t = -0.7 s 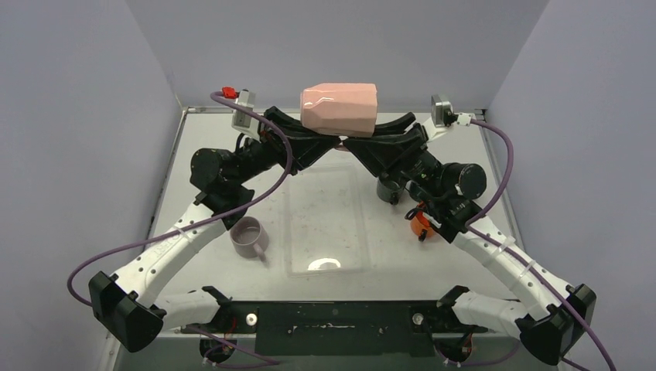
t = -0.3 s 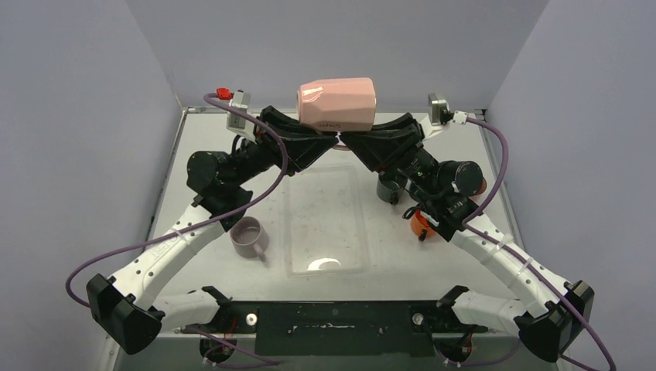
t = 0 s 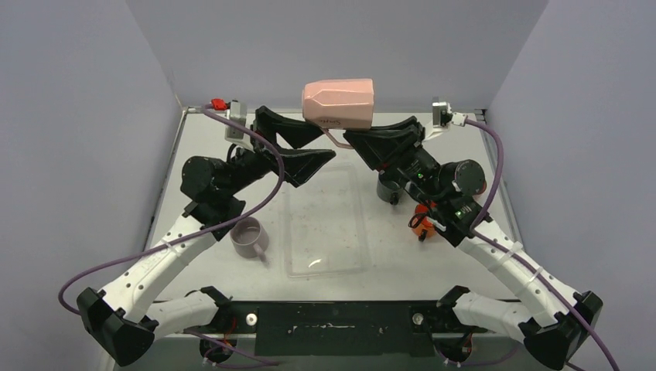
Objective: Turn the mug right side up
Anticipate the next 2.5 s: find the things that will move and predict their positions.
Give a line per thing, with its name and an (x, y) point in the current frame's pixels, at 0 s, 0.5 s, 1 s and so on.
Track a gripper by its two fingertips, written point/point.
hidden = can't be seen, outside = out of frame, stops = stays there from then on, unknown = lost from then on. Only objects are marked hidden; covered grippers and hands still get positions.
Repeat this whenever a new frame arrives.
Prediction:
pink faceted mug: (337, 107) (362, 151) (386, 195) (394, 216) stops
robot's left gripper: (328, 126)/(334, 148) (295, 138)/(315, 156) (287, 150)/(309, 160) (276, 170)/(306, 171) (264, 190)/(294, 181) (246, 198)/(278, 190)
robot's right gripper: (347, 130)/(348, 127) (376, 168)/(381, 167) (391, 208)/(397, 208) (397, 229)/(403, 228) (390, 229)/(408, 229) (388, 208)/(421, 210)

